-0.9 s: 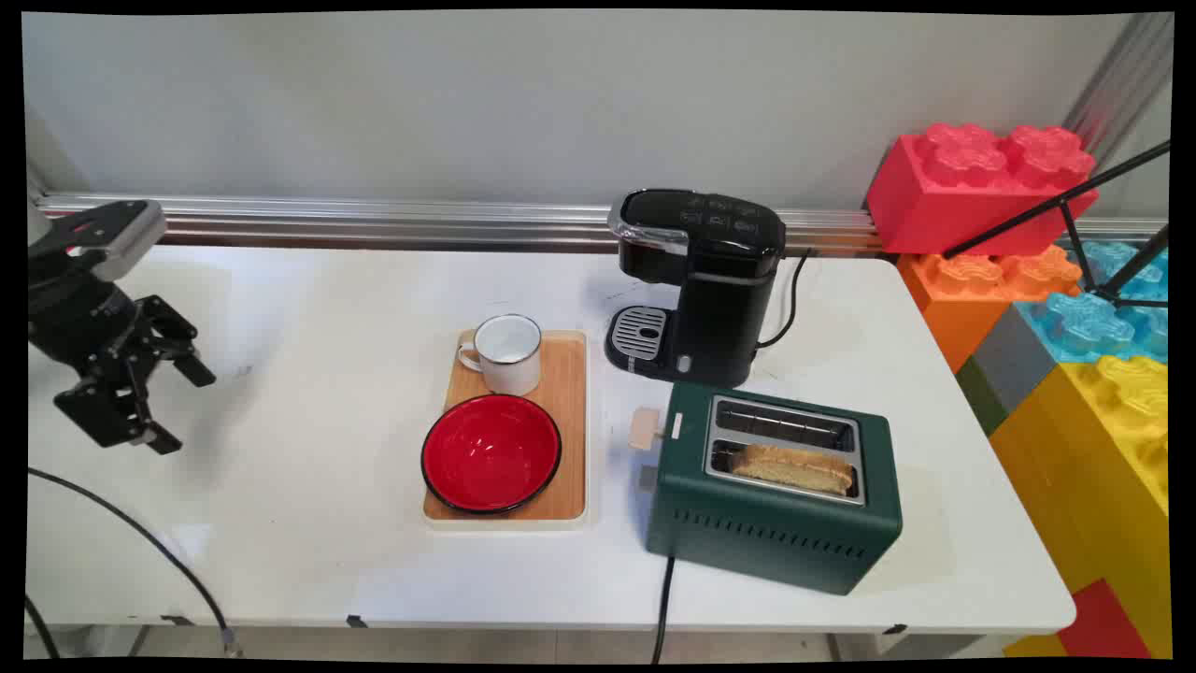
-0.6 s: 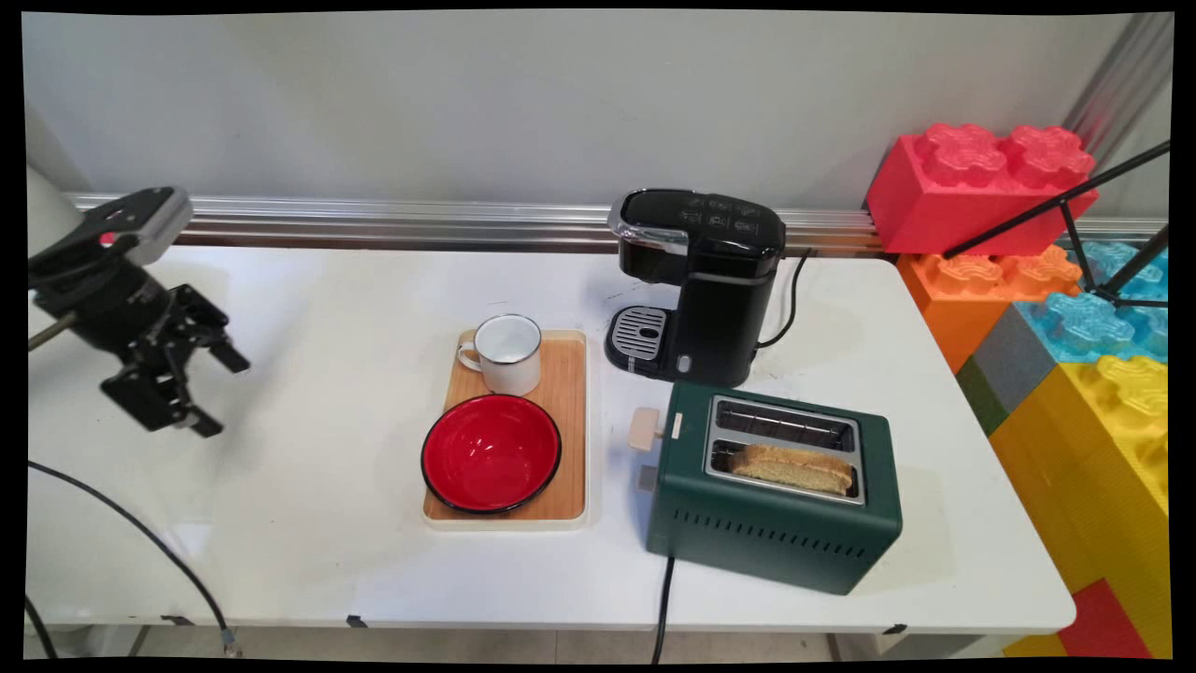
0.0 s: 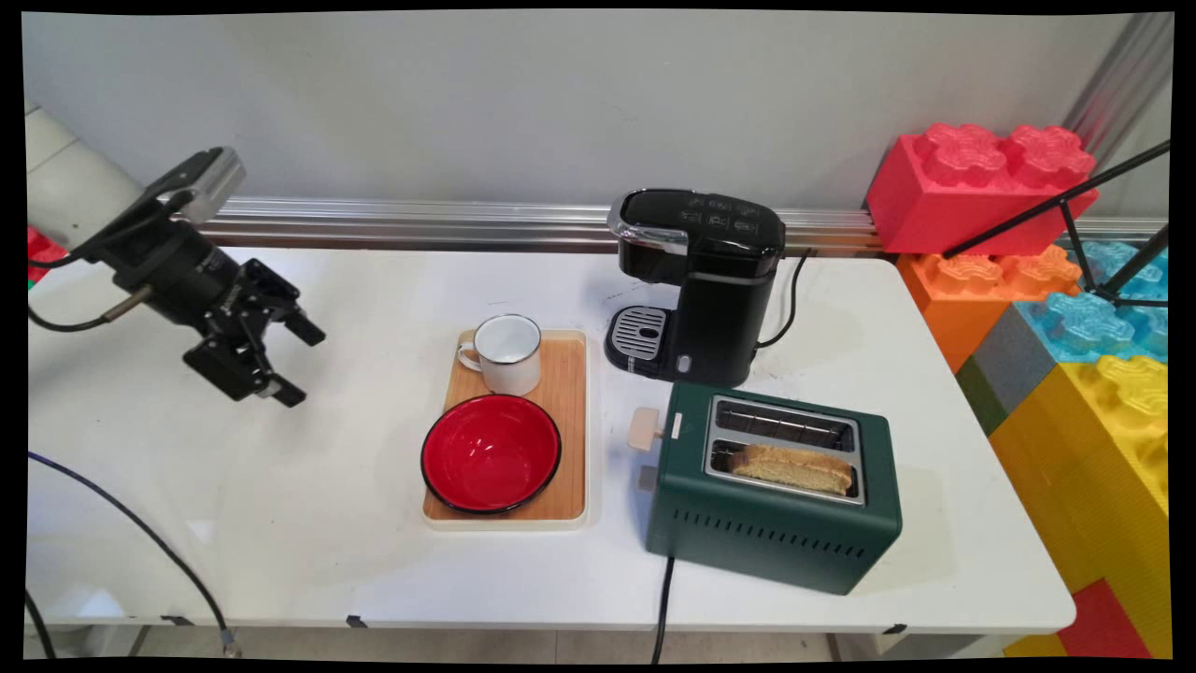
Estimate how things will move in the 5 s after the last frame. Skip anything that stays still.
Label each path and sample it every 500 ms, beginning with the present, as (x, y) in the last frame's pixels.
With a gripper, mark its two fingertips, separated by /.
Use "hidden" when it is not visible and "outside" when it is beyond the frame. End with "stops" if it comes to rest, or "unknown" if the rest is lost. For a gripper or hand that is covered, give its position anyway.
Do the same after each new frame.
black robot gripper: (299, 396)/(320, 340) (354, 382)/(375, 326) (391, 366)/(417, 312) (411, 368)/(429, 339) (444, 358)/(446, 352) (499, 363)/(501, 358) (555, 375)/(557, 370) (593, 384)/(597, 379) (621, 398)/(624, 393) (634, 411)/(638, 405) (636, 422)/(640, 416)

